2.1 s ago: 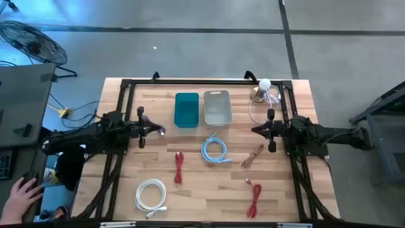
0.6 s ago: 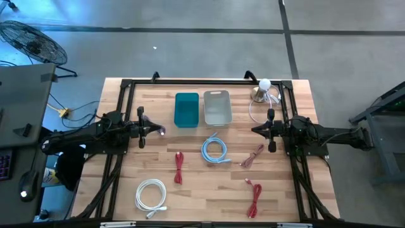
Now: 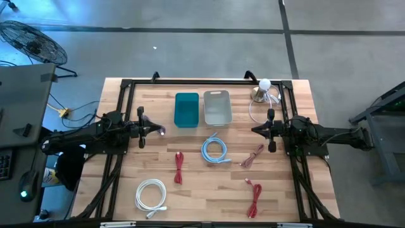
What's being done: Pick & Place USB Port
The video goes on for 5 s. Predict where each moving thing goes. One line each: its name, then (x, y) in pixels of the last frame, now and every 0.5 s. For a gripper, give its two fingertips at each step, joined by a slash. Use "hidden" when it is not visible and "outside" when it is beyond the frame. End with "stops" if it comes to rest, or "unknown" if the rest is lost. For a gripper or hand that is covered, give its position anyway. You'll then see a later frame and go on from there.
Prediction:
robot's right gripper: (251, 130)/(251, 130) (251, 130)/(251, 130) (252, 129)/(252, 128) (253, 122)/(253, 122) (251, 117)/(252, 115) (235, 124)/(236, 118) (222, 140)/(222, 131) (224, 157)/(222, 148) (221, 163)/(219, 155) (219, 162)/(217, 154) (218, 165)/(216, 158)

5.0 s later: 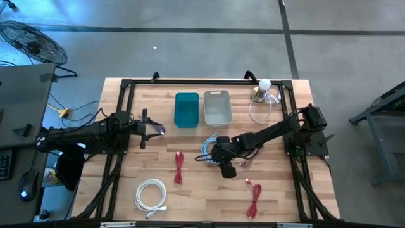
light blue coiled cable: (215, 149) (215, 148) (215, 145) (206, 140) (194, 133) (184, 128) (182, 125) (182, 125) (183, 124) (184, 121) (186, 118)
robot's left gripper: (163, 126)/(163, 134) (163, 127)/(162, 135) (163, 127)/(162, 135) (163, 126)/(163, 134) (163, 126)/(162, 134) (167, 127)/(164, 135) (174, 127)/(171, 136) (179, 130)/(175, 138) (178, 135)/(174, 143) (177, 137)/(173, 145) (179, 131)/(176, 140)
robot's right gripper: (218, 166)/(216, 158) (217, 165)/(216, 157) (216, 159)/(215, 158) (212, 155)/(212, 154) (194, 146)/(194, 145) (188, 142)/(187, 141) (185, 138)/(185, 137) (187, 136)/(187, 135) (189, 134)/(188, 133) (189, 130)/(189, 129) (187, 131)/(187, 129)

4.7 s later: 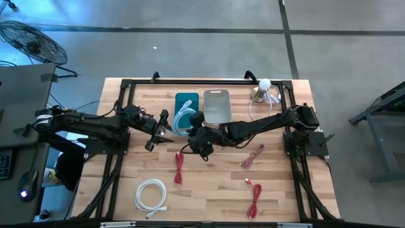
light blue coiled cable: (184, 120) (188, 117) (189, 116) (189, 114) (184, 108) (177, 98) (177, 93) (183, 96) (187, 101) (190, 106) (190, 108)
robot's left gripper: (178, 135)/(174, 143) (183, 129)/(180, 138) (186, 130)/(186, 131) (186, 129)/(186, 129) (182, 124)/(182, 124) (175, 108)/(175, 108) (184, 108)/(184, 109) (187, 109)/(187, 109) (189, 111)/(189, 113) (190, 111)/(191, 118) (190, 118)/(188, 127)
robot's right gripper: (188, 130)/(188, 129) (187, 131)/(187, 130) (188, 132)/(188, 131) (188, 133)/(188, 127) (197, 132)/(197, 123) (205, 134)/(206, 124) (206, 138)/(206, 127) (207, 138)/(207, 128) (207, 139)/(207, 128) (208, 140)/(208, 130) (218, 134)/(220, 123)

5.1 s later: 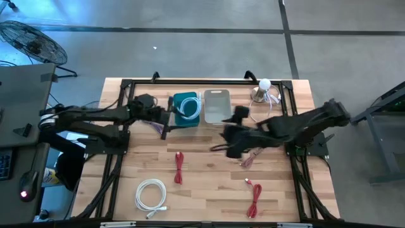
dusty pink bundled cable: (252, 156) (252, 156) (252, 156) (252, 156) (252, 156) (252, 156) (252, 156) (252, 156) (250, 155) (245, 154) (234, 152)
robot's left gripper: (188, 118)/(186, 127) (174, 120)/(173, 129) (173, 122)/(172, 131) (173, 117)/(172, 127) (172, 115)/(172, 125) (173, 116)/(173, 125) (176, 116)/(176, 125) (176, 116)/(176, 125) (176, 117)/(176, 126) (176, 118)/(176, 127) (184, 121)/(183, 131)
robot's right gripper: (222, 133)/(224, 122) (249, 142)/(251, 132) (251, 159)/(250, 149) (262, 161)/(261, 152) (261, 161)/(259, 152) (259, 159)/(258, 150) (256, 160)/(254, 151) (257, 160)/(255, 151) (255, 158)/(254, 153) (250, 154)/(249, 153) (236, 153)/(236, 153)

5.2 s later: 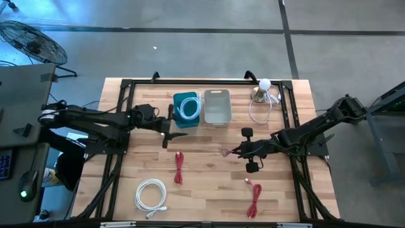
dusty pink bundled cable: (230, 152) (224, 151) (222, 147) (219, 143) (218, 142) (218, 141) (219, 141) (218, 135) (210, 119) (206, 113) (204, 113)
robot's left gripper: (190, 124)/(188, 134) (196, 131)/(193, 140) (200, 132)/(197, 142) (215, 133)/(213, 142) (220, 138)/(216, 147) (216, 145)/(216, 146) (217, 144)/(217, 145) (216, 134)/(215, 135) (208, 119)/(208, 120) (206, 111)/(206, 112) (206, 111)/(206, 112)
robot's right gripper: (232, 152)/(232, 152) (225, 150)/(225, 150) (222, 145)/(222, 144) (220, 143)/(220, 142) (220, 143)/(220, 142) (220, 142)/(220, 141) (220, 143)/(220, 138) (224, 147)/(225, 137) (228, 151)/(228, 141) (225, 149)/(226, 140) (218, 135)/(220, 129)

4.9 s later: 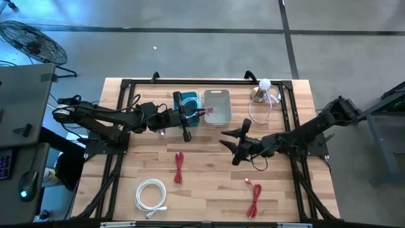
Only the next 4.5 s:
dusty pink bundled cable: (204, 113) (204, 113) (204, 114) (204, 115) (205, 116) (206, 117) (209, 119) (213, 116) (218, 101) (224, 87)
robot's left gripper: (206, 110)/(206, 112) (206, 111)/(206, 113) (206, 113)/(207, 114) (206, 113)/(207, 115) (207, 116)/(207, 117) (207, 118)/(207, 120) (206, 122)/(206, 125) (196, 127)/(195, 131) (193, 133)/(192, 137) (192, 134)/(191, 137)
robot's right gripper: (219, 140)/(221, 133) (213, 126)/(216, 119) (202, 122)/(205, 115) (206, 122)/(209, 116) (205, 114)/(209, 107) (204, 110)/(204, 109) (207, 113)/(208, 113) (211, 111)/(211, 111) (215, 100)/(215, 99) (219, 92)/(220, 92)

